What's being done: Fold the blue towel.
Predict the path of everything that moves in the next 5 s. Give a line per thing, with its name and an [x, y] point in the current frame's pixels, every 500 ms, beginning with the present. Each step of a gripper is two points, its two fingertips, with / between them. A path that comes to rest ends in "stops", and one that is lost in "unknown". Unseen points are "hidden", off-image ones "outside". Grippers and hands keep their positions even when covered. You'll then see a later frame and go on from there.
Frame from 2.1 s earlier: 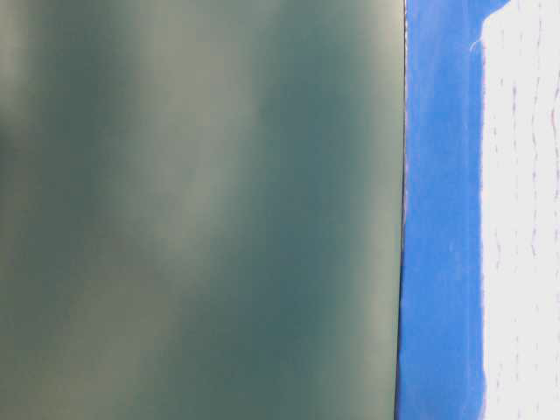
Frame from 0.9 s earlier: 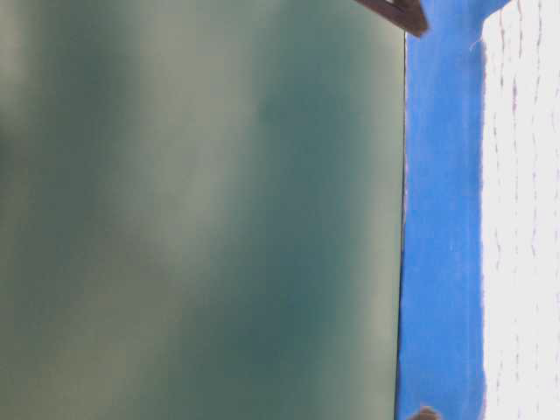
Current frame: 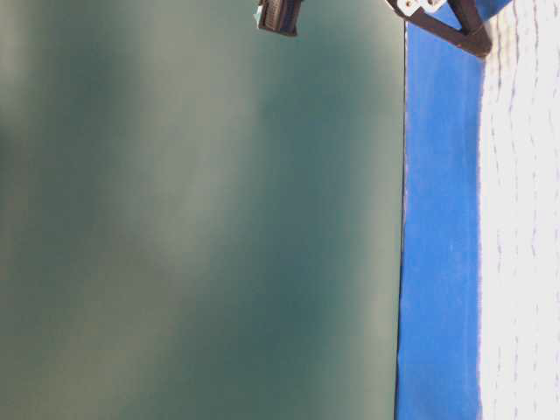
white towel with blue stripes: [522, 213] [520, 212] [515, 211] [514, 205] [545, 143] [558, 96] hidden hidden hidden hidden hidden
right gripper: [485, 57]/[489, 52] [468, 54]/[473, 49] [450, 57]/[455, 52] [452, 37]/[458, 30] [470, 10]/[477, 5] outside outside outside outside outside outside
left gripper: outside [458, 418]/[462, 418] [440, 418]/[445, 418] outside outside outside outside outside outside outside outside

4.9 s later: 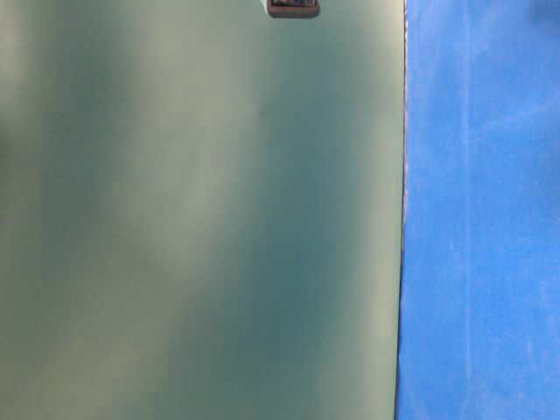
white towel with blue stripes: hidden hidden [481, 210] [455, 210] [451, 232] [451, 172] [438, 60] [457, 102] [477, 148] [489, 175] [494, 190]
right gripper: outside outside outside outside [315, 84]/[320, 79] [294, 147]/[300, 142] [304, 128]/[309, 124] [321, 159]/[327, 154] [338, 191]/[344, 186] [323, 176]/[330, 169] [286, 128]/[295, 120]
left gripper: outside outside outside outside [362, 373]/[374, 381] [397, 164]/[412, 174] [407, 4]/[424, 4] [470, 77]/[480, 82] [534, 155]/[537, 165] [495, 230]/[497, 241] [385, 303]/[392, 312]

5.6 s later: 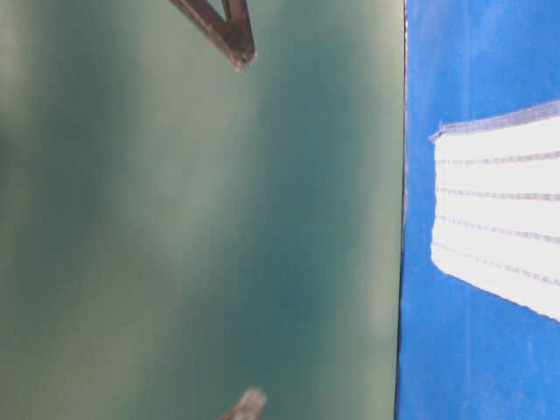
white towel with blue stripes: [501, 208] [501, 208] [501, 208] [501, 208] [501, 208] [500, 208] [499, 208] [494, 210] [486, 213] [489, 212] [499, 210]
right gripper: [241, 70]/[253, 60] [252, 67]/[264, 57] [263, 65]/[276, 54] [336, 99]/[346, 89] [408, 133]/[416, 124] [439, 147]/[446, 139] [444, 149]/[449, 142] [433, 152]/[439, 145] [414, 155]/[420, 149] [429, 142]/[435, 136] [454, 131]/[461, 124]
left gripper: [252, 390]/[263, 398] [251, 389]/[262, 397] [249, 389]/[261, 396] [322, 325]/[332, 332] [395, 262]/[403, 268] [430, 240]/[437, 245] [440, 243]/[446, 249] [435, 248]/[441, 253] [421, 253]/[427, 258] [437, 264]/[444, 269] [470, 277]/[479, 284]

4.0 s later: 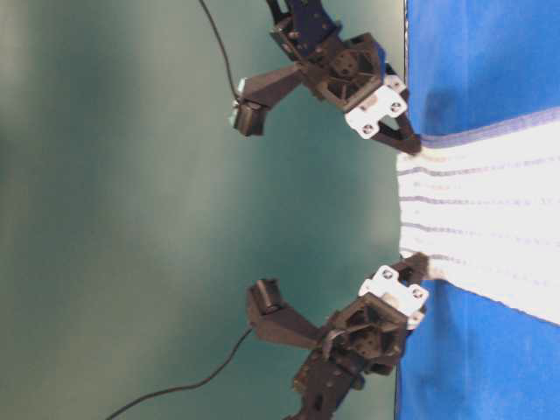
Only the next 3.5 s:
white towel with blue stripes: [486, 213] [489, 212] [499, 210] [522, 205] [527, 205] [526, 209] stops
right gripper: [414, 155]/[420, 149] [428, 142]/[435, 136] [454, 131]/[460, 124] [513, 119]/[521, 111] [541, 112]/[550, 103] [541, 122]/[558, 106] [419, 102]/[438, 79] outside
left gripper: [421, 253]/[427, 258] [436, 264]/[444, 269] [469, 277]/[478, 284] [538, 305]/[544, 315] [558, 320]/[558, 330] [552, 323]/[558, 347] [421, 362]/[432, 385] outside

